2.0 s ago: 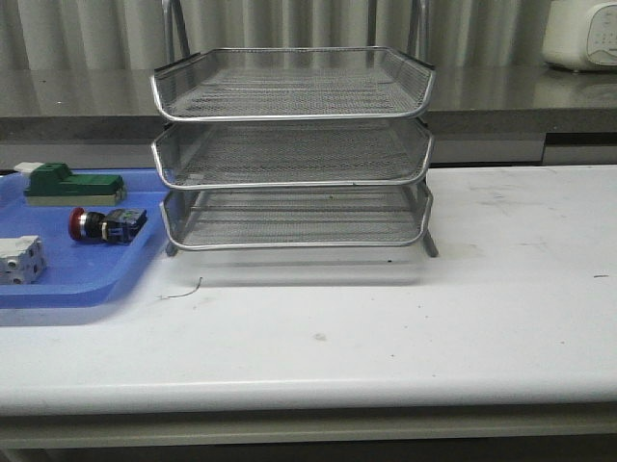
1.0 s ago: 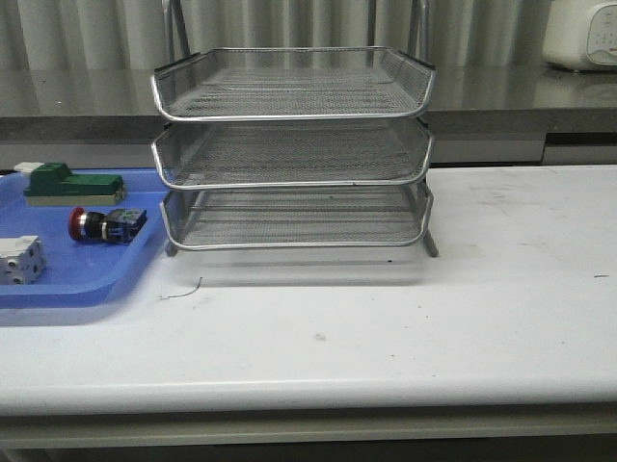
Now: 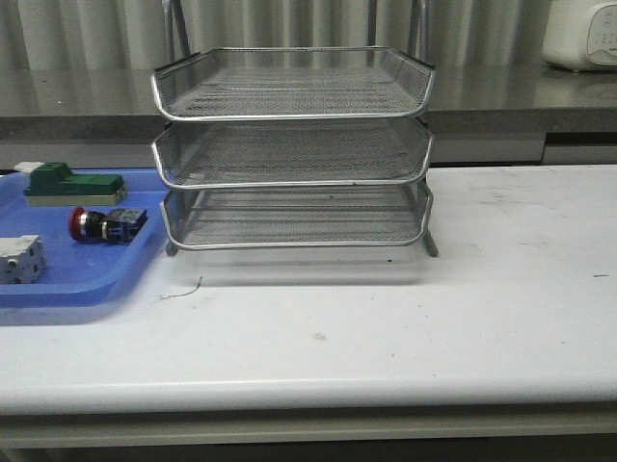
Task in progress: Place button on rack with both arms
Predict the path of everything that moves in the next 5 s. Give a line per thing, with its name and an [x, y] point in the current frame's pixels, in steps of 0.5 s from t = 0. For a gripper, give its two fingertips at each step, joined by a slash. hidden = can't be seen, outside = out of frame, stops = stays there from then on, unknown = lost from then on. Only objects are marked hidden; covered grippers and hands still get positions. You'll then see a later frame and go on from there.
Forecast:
silver wire mesh tray: [292, 150] [292, 150] [292, 150] [292, 150] [292, 150] [292, 150] [292, 149] [289, 150] [288, 171] [287, 194] [285, 204]
robot's right gripper: outside outside outside [554, 158]/outside [437, 144]/[482, 178] [413, 153]/[436, 180] [399, 155]/[410, 169] [402, 163]/[408, 171] [421, 203]/[427, 212] [443, 230]/[452, 242] [478, 154]/[510, 199]

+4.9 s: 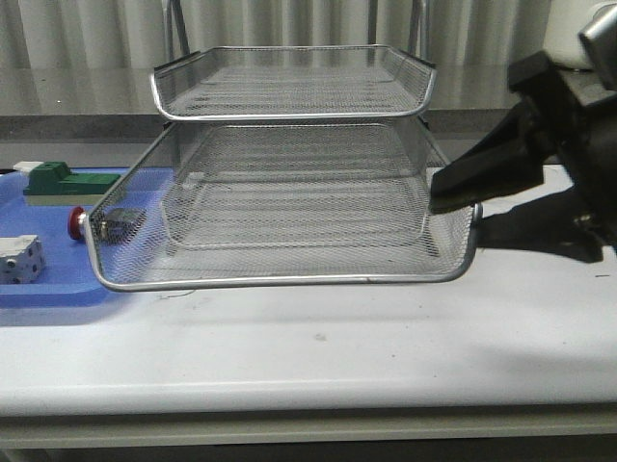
robot's left gripper: outside outside outside outside outside outside outside/[4, 160] [43, 201]/[74, 220] [81, 230]/[108, 251] [99, 225]/[124, 248] [108, 227]/[120, 238]
robot's right gripper: [444, 187]/[477, 233] [580, 17]/[583, 20] outside outside outside stops

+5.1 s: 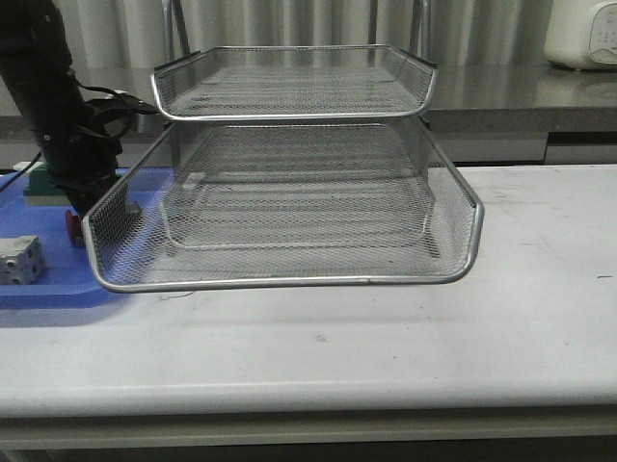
red-capped push button switch: [103, 223] [79, 218] [55, 103] [74, 11] [246, 43] [291, 159] [278, 191] stops
robot's left gripper: [108, 226]/[120, 238] [82, 222]/[94, 230] [11, 114]/[26, 119] [84, 16]/[99, 18] [269, 36]/[284, 38] [287, 177]/[303, 187] [281, 175]/[309, 193] [283, 118]/[310, 130] [183, 53]/[183, 53] outside outside

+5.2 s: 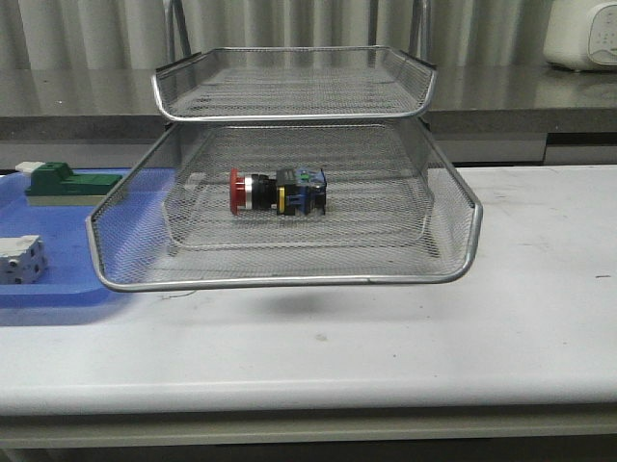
red-capped push button switch: [278, 192] [278, 192] [278, 192] hidden [278, 192] [278, 192] [280, 180] [283, 161] [287, 142] stops
silver wire mesh tray: [285, 204] [285, 204] [285, 204] [285, 204] [285, 204] [285, 204] [288, 193] [290, 175] [292, 155] [292, 150] [292, 150]
robot's right gripper: outside outside [558, 34]/[558, 34] [179, 237]/[179, 237] outside [248, 350]/[248, 350] [226, 326]/[227, 326] [240, 262]/[240, 262] [261, 215]/[261, 215] [272, 202]/[272, 202] [507, 27]/[507, 27]

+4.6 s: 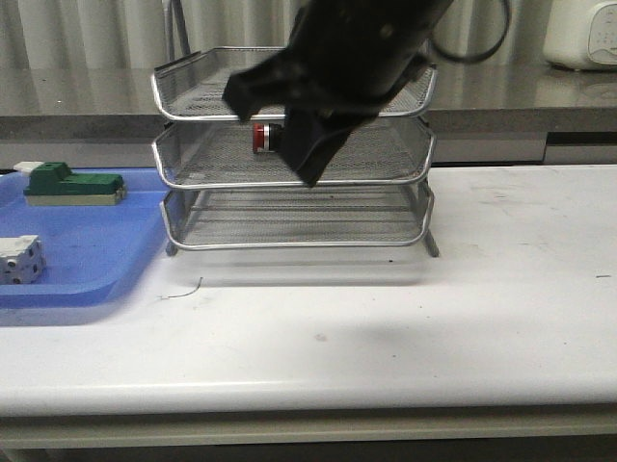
robot's right gripper: [291, 163]/[291, 162] [580, 21]/[580, 21] outside outside outside outside outside outside outside outside outside

